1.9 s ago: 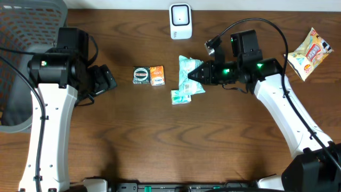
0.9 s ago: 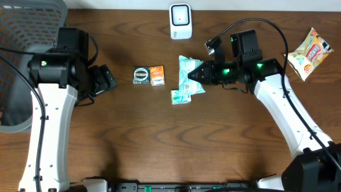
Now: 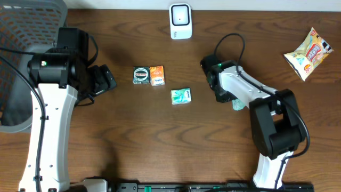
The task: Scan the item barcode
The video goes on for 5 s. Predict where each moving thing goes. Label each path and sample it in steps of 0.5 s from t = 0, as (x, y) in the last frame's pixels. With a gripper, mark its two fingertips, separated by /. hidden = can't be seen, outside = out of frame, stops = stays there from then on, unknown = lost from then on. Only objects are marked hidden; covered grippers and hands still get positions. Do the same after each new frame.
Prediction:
light teal wipes packet: (234, 97) (220, 102) (218, 104) (220, 104) (220, 104) (224, 100) (227, 93) (226, 97) (224, 100) (222, 100) (219, 95)
robot's right gripper: (237, 95)/(237, 95) (210, 100)/(218, 96) (207, 97)/(217, 93) (210, 97)/(227, 92) (213, 97)/(225, 96) (216, 101)/(216, 101) (232, 82)/(233, 82) (236, 94)/(238, 93) (207, 102)/(221, 97) (217, 99)/(231, 96) (221, 104)/(222, 104)

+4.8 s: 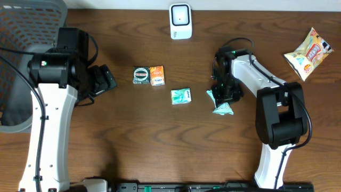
light teal wipes packet: (221, 102) (217, 85) (200, 29) (183, 7) (173, 2) (178, 2) (190, 5) (255, 23) (318, 55) (326, 73) (325, 76)
robot's right gripper: (218, 106)/(226, 104) (217, 85)/(217, 85) (199, 23)/(200, 23) (185, 8)/(185, 8) (175, 12)/(176, 11) (184, 12)/(185, 12) (185, 13)/(185, 13) (275, 26)/(276, 26) (333, 57)/(334, 58) (330, 71)/(334, 74) (309, 61)/(315, 65)

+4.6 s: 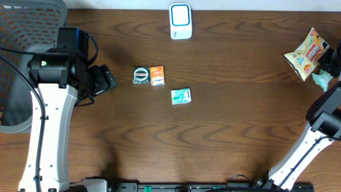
small teal tissue pack: (181, 96) (181, 96) (181, 96) (181, 96) (183, 91) (188, 80) (188, 80) (191, 85) (197, 90) stops
robot's right gripper: (327, 69)/(331, 72) (302, 59)/(309, 63) (255, 30)/(265, 34) (191, 89)/(199, 88) (181, 100)/(188, 100) (193, 71)/(200, 72) (167, 68)/(177, 67) (178, 81)/(186, 80) (194, 91)/(206, 88) (211, 100)/(215, 100) (209, 96)/(210, 96)

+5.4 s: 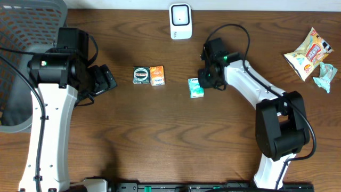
small teal tissue pack: (196, 87) (196, 87) (196, 87) (196, 87) (195, 87) (197, 83) (201, 77) (206, 71) (209, 69) (209, 69) (206, 70)
robot's right gripper: (203, 82)/(207, 82) (192, 81)/(211, 81) (194, 82)/(209, 82) (195, 83)/(209, 83) (193, 90)/(201, 90) (200, 85)/(200, 85) (198, 79)/(198, 79) (209, 71)/(209, 71) (210, 71)/(210, 71) (210, 71)/(210, 71) (207, 72)/(207, 72)

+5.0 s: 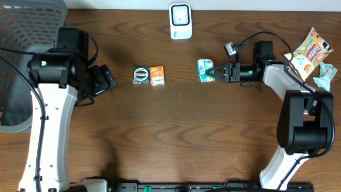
small teal tissue pack: (206, 70) (206, 70) (206, 70) (206, 70) (205, 71) (203, 72) (203, 68) (203, 68) (199, 42) (195, 15) hidden
robot's right gripper: (207, 72)/(207, 72) (206, 72)/(206, 72) (206, 72)/(206, 72) (206, 72)/(206, 72) (205, 73)/(205, 73) (204, 73)/(204, 73) (204, 70)/(204, 70) (203, 70)/(203, 70) (191, 85)/(191, 85) (200, 25)/(200, 25) (190, 3)/(190, 3)

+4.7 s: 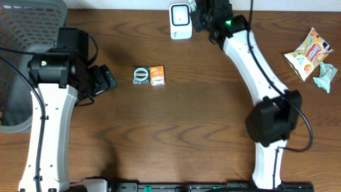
small teal tissue pack: (194, 5) hidden hidden hidden hidden (316, 71) hidden (316, 73) stops
robot's right gripper: (198, 5)/(198, 5) (186, 8)/(186, 8) (194, 9)/(194, 9) (291, 28)/(291, 28) (327, 60)/(327, 60) (313, 61)/(330, 73) (288, 17)/(303, 27) (178, 42)/(191, 41) (160, 64)/(170, 64) (156, 71)/(166, 71) (160, 75)/(163, 75)

